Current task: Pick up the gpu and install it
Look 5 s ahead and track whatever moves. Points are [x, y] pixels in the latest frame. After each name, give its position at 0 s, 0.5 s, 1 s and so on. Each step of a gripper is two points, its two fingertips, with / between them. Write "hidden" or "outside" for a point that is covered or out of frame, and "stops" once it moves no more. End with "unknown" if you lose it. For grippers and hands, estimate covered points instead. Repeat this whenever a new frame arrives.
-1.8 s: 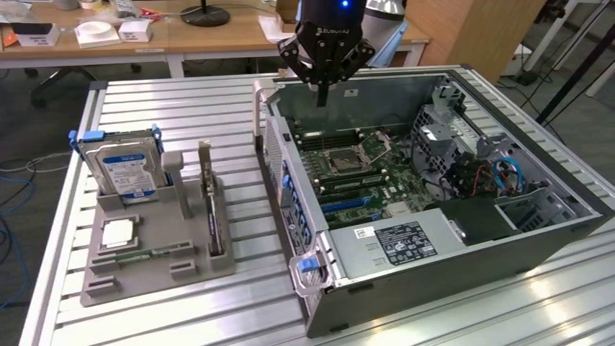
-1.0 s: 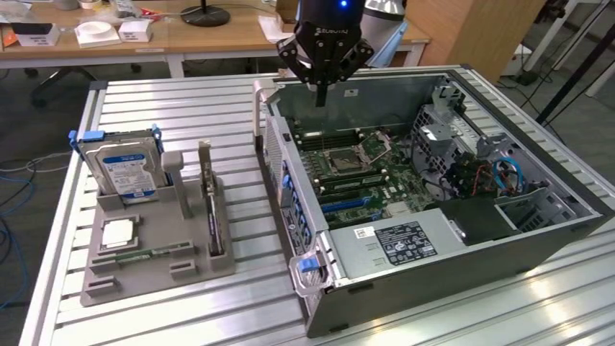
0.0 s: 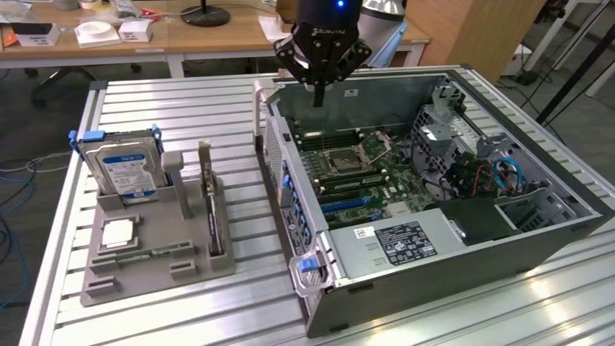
gripper: [316, 105]/[316, 105] [316, 105]/[315, 105] [314, 106]/[314, 106] [313, 106]/[312, 106] [312, 106]/[311, 106] [309, 106]/[309, 106] [305, 107]/[305, 107] [301, 107]/[301, 107] [296, 107]/[295, 108] [291, 108]/[291, 108] [287, 108]/[287, 108]

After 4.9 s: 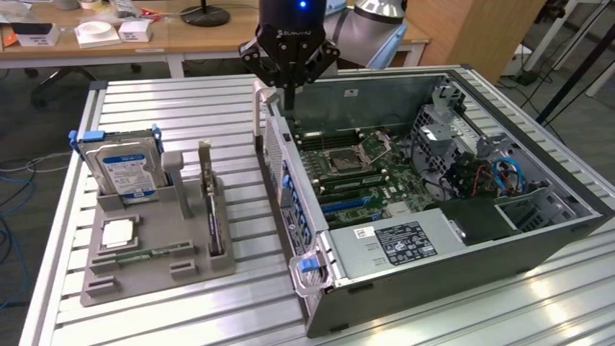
gripper: [288, 108]/[288, 108] [284, 109]/[284, 109] [281, 109]/[281, 109] [278, 109]/[278, 109] [276, 110]/[275, 110] [273, 110]/[273, 110] [271, 110]/[270, 110] [268, 110]/[268, 110] stops

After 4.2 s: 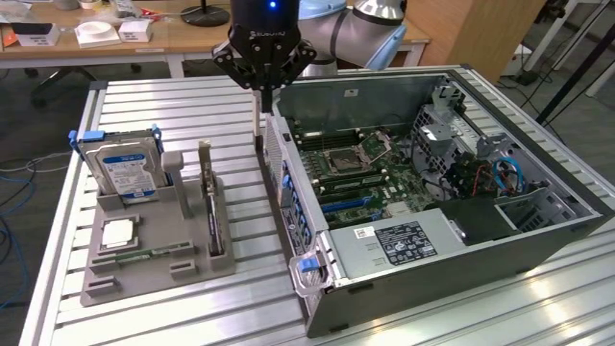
gripper: [266, 111]/[266, 111] [266, 111]/[265, 111] [264, 111]/[264, 111] [264, 111]/[263, 111] [262, 111]/[262, 111] [261, 111]/[260, 111] [261, 111]/[260, 111] [260, 112]/[259, 112] [255, 112]/[255, 112] [250, 113]/[250, 113] [244, 114]/[244, 114]

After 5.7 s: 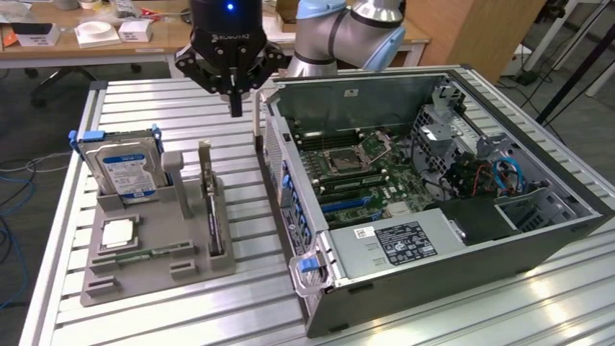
gripper: [237, 115]/[237, 115] [233, 116]/[233, 116] [229, 116]/[229, 116] [225, 117]/[225, 117] [222, 117]/[221, 117] [218, 118]/[218, 118] [216, 118]/[215, 118] [213, 118]/[213, 118] stops

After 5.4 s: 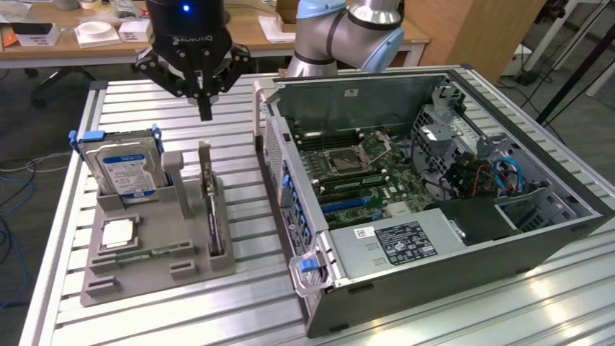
gripper: [208, 119]/[207, 119] [204, 119]/[203, 119] [204, 119]/[203, 119] [204, 119]/[203, 119] [206, 119]/[201, 120] [213, 118]/[194, 120] [218, 117]/[188, 120] stops

